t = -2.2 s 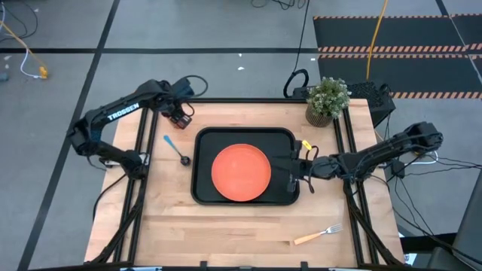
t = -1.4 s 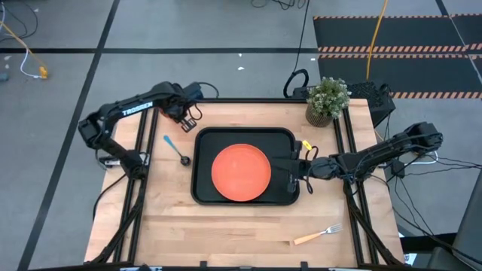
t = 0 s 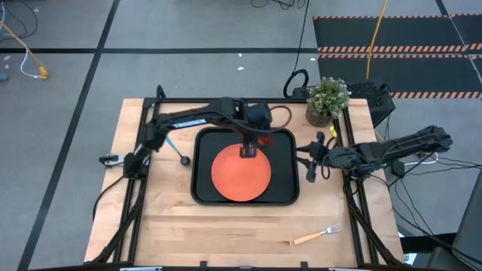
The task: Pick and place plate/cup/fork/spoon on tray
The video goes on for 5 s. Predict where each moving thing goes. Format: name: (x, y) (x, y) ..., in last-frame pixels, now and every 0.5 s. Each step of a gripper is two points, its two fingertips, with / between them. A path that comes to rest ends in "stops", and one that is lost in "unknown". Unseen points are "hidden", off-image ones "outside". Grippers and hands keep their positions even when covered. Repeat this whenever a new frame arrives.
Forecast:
amber translucent cup: (263, 135) (268, 139) (273, 144) (276, 147) (277, 148) stops
robot's left gripper: (256, 137)/(256, 138) (264, 141)/(263, 141) (268, 146)/(268, 147) (269, 147)/(268, 150) (270, 146)/(270, 151) (275, 148)/(274, 154) (276, 143)/(276, 149) (282, 134)/(282, 140) (279, 132)/(278, 139) (296, 134)/(296, 141) (238, 127)/(239, 135)

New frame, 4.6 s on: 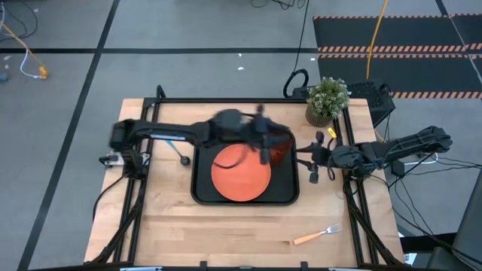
amber translucent cup: (279, 148) (279, 148) (279, 148) (279, 148) hidden hidden (277, 135) stops
robot's left gripper: (290, 129)/(291, 136) (228, 128)/(229, 136) (204, 129)/(205, 136) (196, 128)/(197, 136) stops
robot's right gripper: (293, 158)/(295, 151) (291, 153)/(292, 146) (274, 148)/(276, 141) (274, 154)/(276, 148) (279, 152)/(280, 149) (275, 146)/(275, 146) (273, 145)/(274, 144) (273, 142)/(275, 137) (274, 139)/(276, 133) (274, 139)/(276, 133) (275, 132)/(278, 126)

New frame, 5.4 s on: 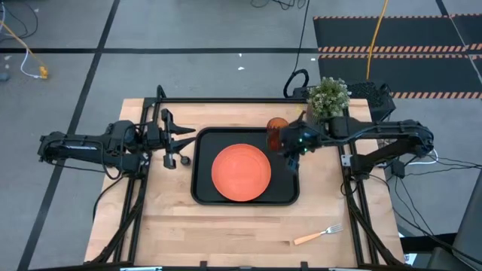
fork with orange handle: (319, 234) (319, 234) (319, 234) (319, 234) (319, 234) (319, 234) (319, 234) (318, 234) (314, 231) (302, 230) (294, 224)
robot's left gripper: (196, 130)/(197, 137) (196, 131)/(197, 138) (200, 133)/(201, 140) (204, 134)/(204, 141) (221, 148)/(221, 154) (229, 170)/(228, 176) (227, 159)/(228, 164) stops
robot's right gripper: (278, 155)/(279, 149) (298, 210)/(299, 205) (307, 228)/(308, 223) (315, 234)/(315, 228) (320, 237)/(320, 231) (323, 240)/(322, 234) (322, 239)/(321, 233) (320, 232)/(319, 228) (318, 229)/(318, 228) (307, 229)/(307, 229) (299, 223)/(299, 223)

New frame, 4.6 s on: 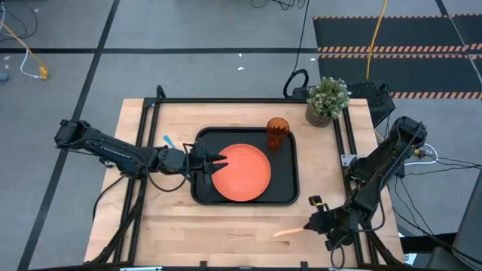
fork with orange handle: (300, 230) (292, 223) (272, 207) (261, 194) (250, 181) (233, 170) (220, 161) (217, 159) (213, 151) (215, 139) (217, 133)
robot's left gripper: (227, 158)/(229, 163) (227, 157)/(229, 163) (228, 156)/(229, 162) (227, 154)/(228, 160) (216, 144)/(217, 151) (203, 128)/(205, 135) (197, 121)/(200, 127) (200, 129)/(202, 136) stops
robot's right gripper: (305, 228)/(305, 228) (297, 221)/(297, 221) (276, 204)/(276, 204) (266, 194)/(266, 194) (257, 177)/(257, 177) (240, 162)/(240, 162) (225, 158)/(225, 158) (222, 159)/(222, 159) (219, 146)/(219, 146) (220, 134)/(220, 134) (220, 131)/(220, 131)

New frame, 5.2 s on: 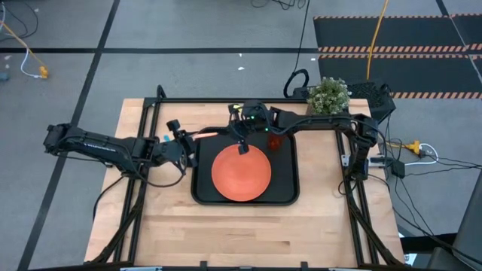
fork with orange handle: (217, 134) (216, 135) (216, 135) (217, 133) (219, 129) (221, 126) (211, 130) (203, 136) (206, 147) (209, 154) (212, 160)
robot's left gripper: (199, 132)/(201, 137) (199, 131)/(202, 137) (202, 137)/(202, 138) (204, 133)/(204, 135) (205, 124)/(206, 125) (213, 136)/(213, 137) (211, 146)/(212, 146) (203, 150)/(204, 150) (205, 165)/(206, 165) stops
robot's right gripper: (219, 132)/(219, 132) (218, 134)/(218, 134) (217, 134)/(217, 133) (219, 129)/(219, 129) (242, 121)/(242, 121) (257, 157)/(257, 157) (273, 162)/(273, 162) (286, 150)/(286, 150) (293, 140)/(293, 140) (292, 134)/(292, 134) (293, 134)/(293, 134)

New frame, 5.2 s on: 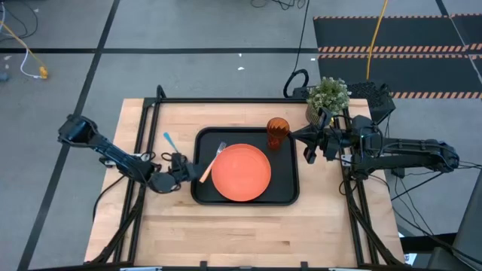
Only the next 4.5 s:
robot's left gripper: (207, 165)/(209, 165) (202, 170)/(204, 173) (197, 160)/(197, 160) (179, 157)/(179, 160) (169, 146)/(166, 156) (177, 144)/(172, 153) (180, 144)/(174, 153) (175, 149)/(172, 154) (173, 152)/(173, 153) (186, 152)/(186, 153)

